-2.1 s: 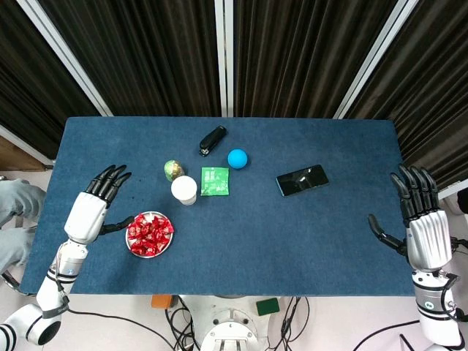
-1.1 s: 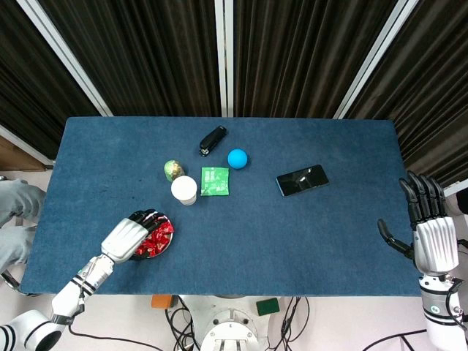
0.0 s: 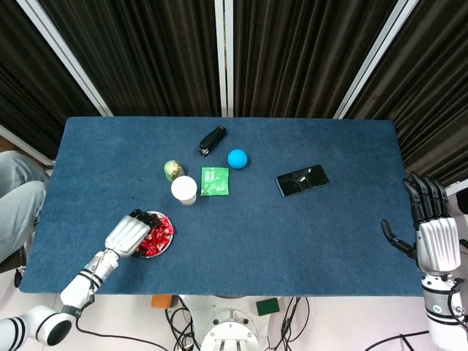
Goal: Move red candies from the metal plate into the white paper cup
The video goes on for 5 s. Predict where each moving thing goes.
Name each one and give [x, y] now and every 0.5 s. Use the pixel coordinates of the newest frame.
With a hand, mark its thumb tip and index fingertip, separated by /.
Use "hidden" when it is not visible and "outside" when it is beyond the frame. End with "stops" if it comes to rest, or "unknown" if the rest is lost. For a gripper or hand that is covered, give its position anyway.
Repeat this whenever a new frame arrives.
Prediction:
red wrapped candy: hidden hidden hidden hidden hidden [154, 227] [166, 214] [187, 192] [196, 183] [195, 184] [190, 186]
left robot hand: [144, 252]/[159, 222] [145, 249]/[157, 225] [150, 244]/[158, 228] [153, 242]/[160, 229] [154, 242]/[162, 228] [153, 236]/[160, 223] [164, 219]/[171, 207] [185, 197]/[190, 186] [194, 188]/[198, 177] [193, 190]/[196, 179] [188, 191]/[192, 181]

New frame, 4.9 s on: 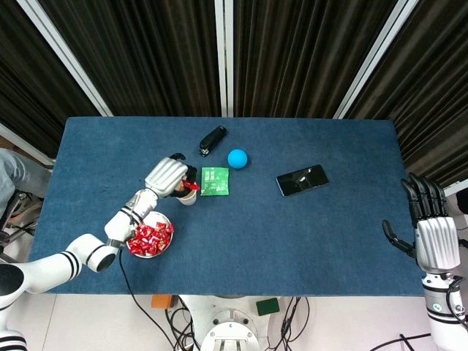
red wrapped candy: [145, 244] [145, 244] [145, 244] [145, 244] [145, 244] [145, 244] [145, 244] [145, 244] [145, 244] [144, 241] [142, 223]
left robot hand: [189, 191]/[192, 181] [186, 190]/[189, 181] [183, 190]/[186, 181] [182, 189]/[186, 181] [184, 187]/[194, 172] [155, 204]/[164, 187] [128, 236]/[137, 217] [139, 252]/[148, 233] [142, 252]/[150, 238] [142, 246]/[148, 236] [139, 228]/[144, 218]
right robot hand: [385, 221]/[402, 180] [382, 221]/[399, 180] [380, 222]/[395, 181] [377, 223]/[390, 182] [377, 223]/[392, 182] [382, 221]/[398, 180] stops

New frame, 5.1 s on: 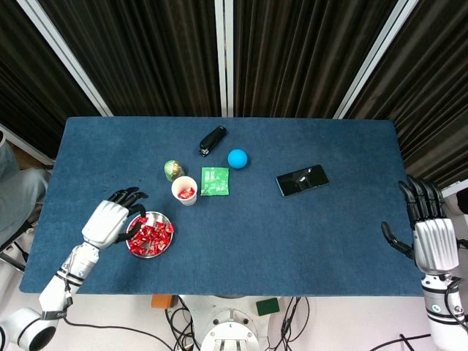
red wrapped candy: [141, 221] [177, 194] [184, 187] stops
red wrapped candy: [169, 229] [169, 229] [169, 229] [169, 229] [169, 229] [169, 229] [170, 228] [165, 219] [158, 202] [180, 188] [184, 193]
left robot hand: [139, 225]/[143, 216] [173, 197]/[177, 190] [179, 192]/[184, 183] [169, 206]/[178, 187] [158, 244]/[170, 227] [162, 245]/[173, 233] [163, 243]/[169, 236] [161, 230]/[166, 223] [157, 206]/[160, 200] [179, 193]/[182, 188] [179, 194]/[190, 170]
right robot hand: [384, 222]/[400, 182] [383, 223]/[398, 182] [385, 222]/[400, 181] [383, 222]/[398, 182] [379, 224]/[393, 183] [377, 224]/[390, 183] [378, 223]/[391, 182] [379, 223]/[392, 182] [379, 222]/[393, 182] [382, 222]/[398, 181] [382, 221]/[396, 180]

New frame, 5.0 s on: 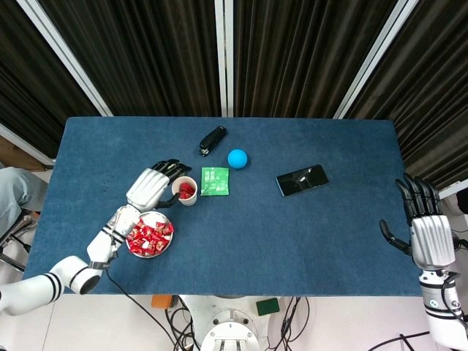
red wrapped candy: [129, 236] [129, 236] [129, 236] [129, 236] [129, 236] [129, 236] [129, 237] [129, 225] [150, 202] [173, 190] [180, 188]
left robot hand: [178, 195]/[191, 169] [133, 221]/[142, 204] [118, 235]/[125, 219] [124, 241]/[129, 229] [126, 242]/[132, 230] [126, 241]/[131, 230] [126, 242]/[130, 232] [125, 229]/[127, 221] [146, 206]/[148, 197] [168, 193]/[171, 185] [174, 191]/[181, 170]
right robot hand: [382, 221]/[396, 180] [379, 221]/[393, 181] [377, 224]/[391, 183] [375, 224]/[387, 183] [373, 224]/[385, 184] [372, 224]/[384, 184] [373, 224]/[384, 184] [373, 224]/[385, 183] [377, 224]/[390, 183] [380, 222]/[394, 181] [381, 222]/[395, 181]

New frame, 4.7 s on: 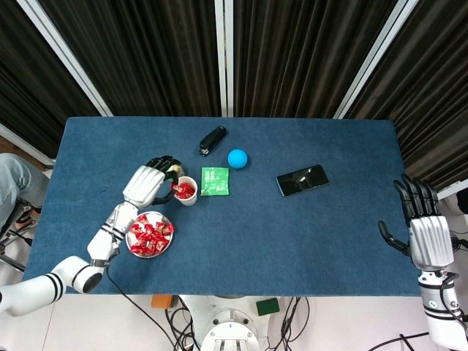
red wrapped candy: [140, 243] [140, 243] [140, 243] [140, 243] [141, 243] [141, 243] [142, 243] [142, 242] [145, 213] [163, 198] [180, 190]
left robot hand: [173, 192]/[175, 184] [175, 190]/[185, 161] [141, 226]/[150, 208] [141, 243]/[149, 225] [139, 247]/[145, 232] [136, 249]/[141, 238] [136, 247]/[138, 241] [135, 245]/[137, 240] [138, 219]/[140, 214] [159, 204]/[161, 199] [178, 195]/[180, 190]
right robot hand: [381, 222]/[395, 181] [382, 222]/[396, 181] [377, 222]/[390, 181] [373, 225]/[384, 184] [371, 225]/[381, 184] [370, 225]/[379, 184] [369, 225]/[378, 185] [369, 225]/[378, 184] [371, 225]/[382, 184] [374, 224]/[385, 184] [377, 223]/[388, 182]

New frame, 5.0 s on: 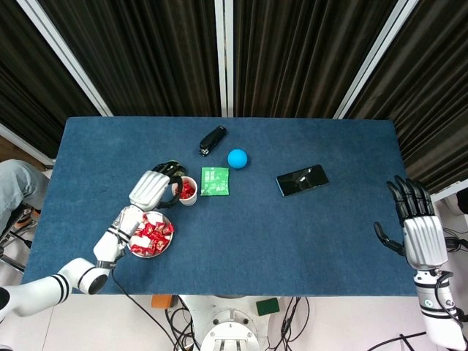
red wrapped candy: [148, 230] [148, 230] [148, 230] [148, 230] [148, 230] [148, 230] [148, 232] [147, 233] [146, 222] [165, 202] [182, 186]
left robot hand: [178, 195]/[180, 190] [160, 214]/[166, 202] [148, 230]/[156, 215] [147, 240]/[154, 224] [147, 241]/[155, 221] [147, 241]/[155, 221] [148, 241]/[155, 226] [148, 241]/[154, 228] [146, 228]/[151, 218] [165, 208]/[170, 198] [180, 192]/[185, 181]
right robot hand: [377, 223]/[388, 182] [373, 223]/[384, 183] [371, 224]/[381, 183] [369, 224]/[379, 184] [369, 224]/[378, 184] [368, 224]/[377, 184] [369, 224]/[378, 184] [369, 224]/[379, 183] [369, 224]/[378, 184] [372, 223]/[383, 183] [376, 223]/[387, 182]

